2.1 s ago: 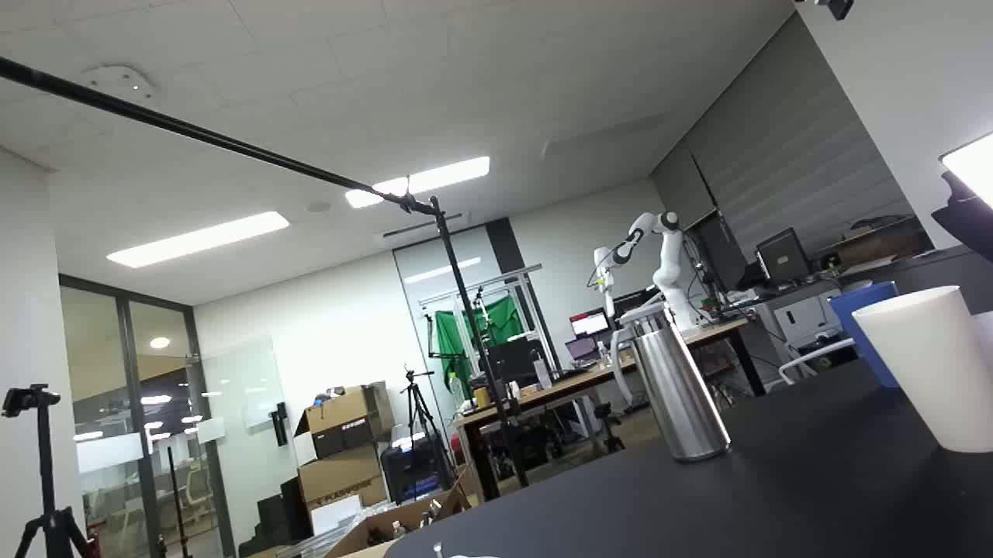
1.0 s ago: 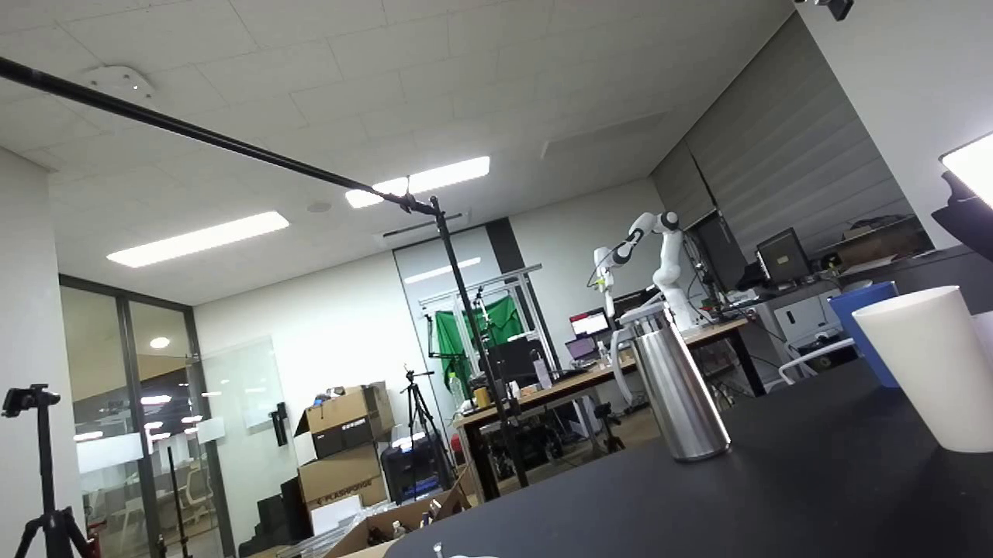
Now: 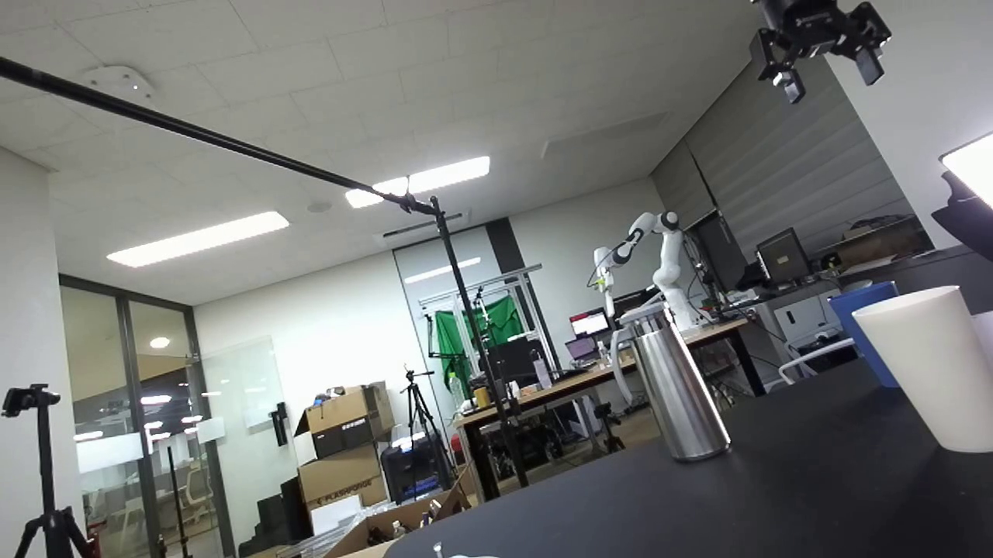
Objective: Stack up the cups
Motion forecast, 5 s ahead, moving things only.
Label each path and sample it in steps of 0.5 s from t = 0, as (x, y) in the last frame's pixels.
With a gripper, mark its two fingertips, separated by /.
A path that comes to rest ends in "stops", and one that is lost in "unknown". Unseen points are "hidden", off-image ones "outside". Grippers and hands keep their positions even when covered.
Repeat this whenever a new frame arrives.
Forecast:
white cup: (936, 369) (936, 369) (936, 369) (936, 369) (936, 369) (936, 369) (936, 369) (935, 369) (933, 369) (909, 330) (882, 252)
gripper: (873, 81)/(804, 98) (869, 155)/(805, 171) (875, 172)/(811, 189) (874, 184)/(811, 201) (895, 233)/(830, 251) (923, 251)/(856, 271) (960, 270)/(893, 294) (969, 294)/(921, 312) (959, 309)/(946, 313) (931, 279)/(929, 280) (899, 204)/(898, 205)

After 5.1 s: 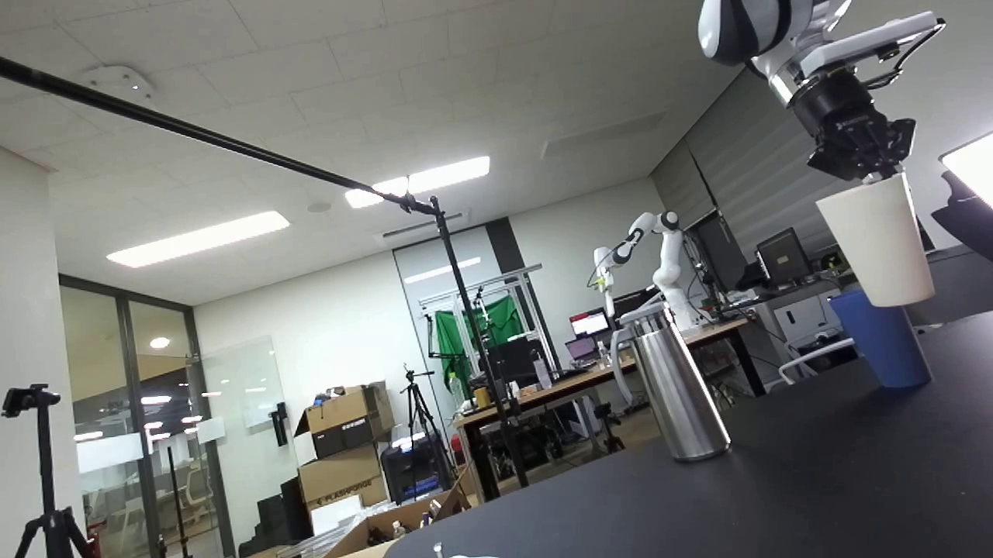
white cup: (878, 242) (911, 216) (944, 191) (973, 179) (981, 183) (989, 187) (991, 180) (991, 184) hidden hidden hidden
gripper: (900, 197)/(898, 197) (915, 157)/(913, 157) (961, 128)/(959, 129) outside outside outside outside outside outside outside outside

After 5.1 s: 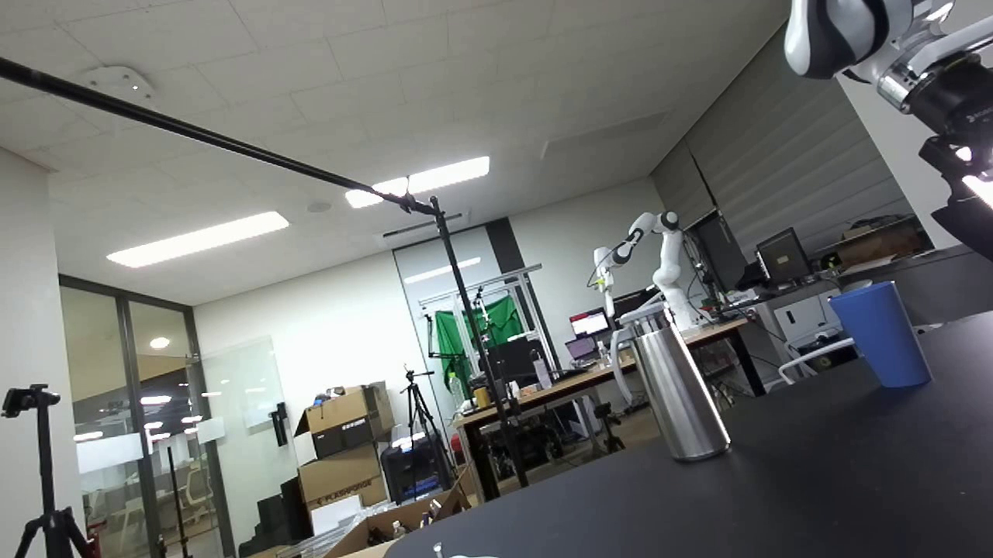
blue cup: (881, 335) (881, 335) (881, 335) (881, 335) (881, 335) (882, 333) (878, 303) (876, 255) (878, 204) (884, 157) (926, 140)
gripper: outside outside/(932, 206) (927, 212)/(869, 236) (923, 249)/(869, 271) (921, 284)/(879, 302) (904, 300)/(889, 306) (883, 278)/(881, 279) (884, 216)/(883, 217) (876, 168)/(875, 169) (887, 127)/(886, 128) (933, 108)/(931, 109)

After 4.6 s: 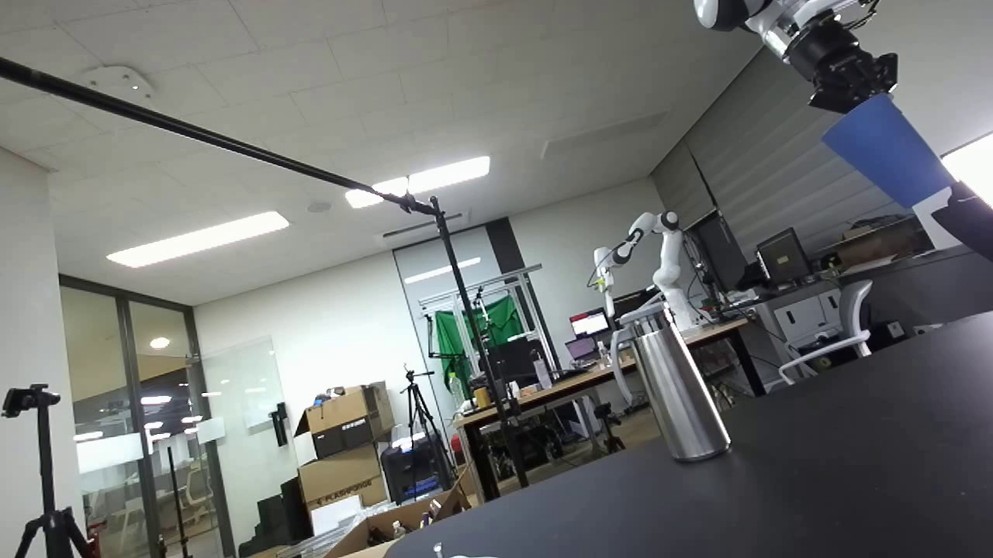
blue cup: (889, 150) (935, 137) (970, 130) (990, 125) (990, 136) (991, 150) (991, 160) (991, 171) (991, 190) (991, 208) (991, 218)
gripper: (894, 121)/(892, 122) (944, 108)/(943, 108) (989, 102)/(987, 103) outside outside outside outside outside outside outside outside

